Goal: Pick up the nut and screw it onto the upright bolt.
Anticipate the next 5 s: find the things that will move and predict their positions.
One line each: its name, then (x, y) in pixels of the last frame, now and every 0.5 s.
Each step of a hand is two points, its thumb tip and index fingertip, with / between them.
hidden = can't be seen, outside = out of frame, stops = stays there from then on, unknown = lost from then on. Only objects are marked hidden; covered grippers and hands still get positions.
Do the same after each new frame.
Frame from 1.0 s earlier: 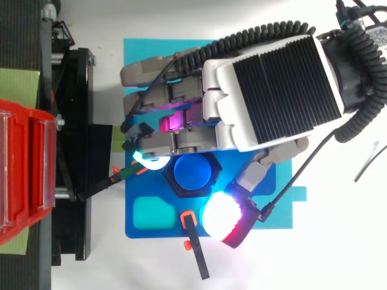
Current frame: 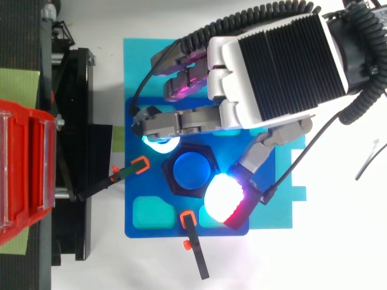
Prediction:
robot hand with glowing fingertips: (220, 202)/(161, 144) (224, 199)/(166, 134) (232, 197)/(152, 130) (238, 181)/(156, 119) (238, 164)/(162, 109) (230, 176)/(157, 123) (232, 196)/(160, 144) (229, 201)/(161, 148) (227, 199)/(162, 148) (223, 201)/(159, 146) (220, 202)/(156, 145)

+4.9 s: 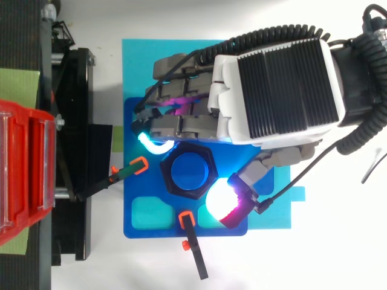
robot hand with glowing fingertips: (220, 202)/(156, 145) (220, 202)/(157, 144) (220, 201)/(158, 144) (217, 201)/(143, 141) (242, 200)/(149, 129) (278, 169)/(177, 92) (308, 118)/(208, 41) (334, 73)/(232, 1) (347, 51)/(230, 1) (360, 29)/(229, 0) (360, 29)/(229, 0)

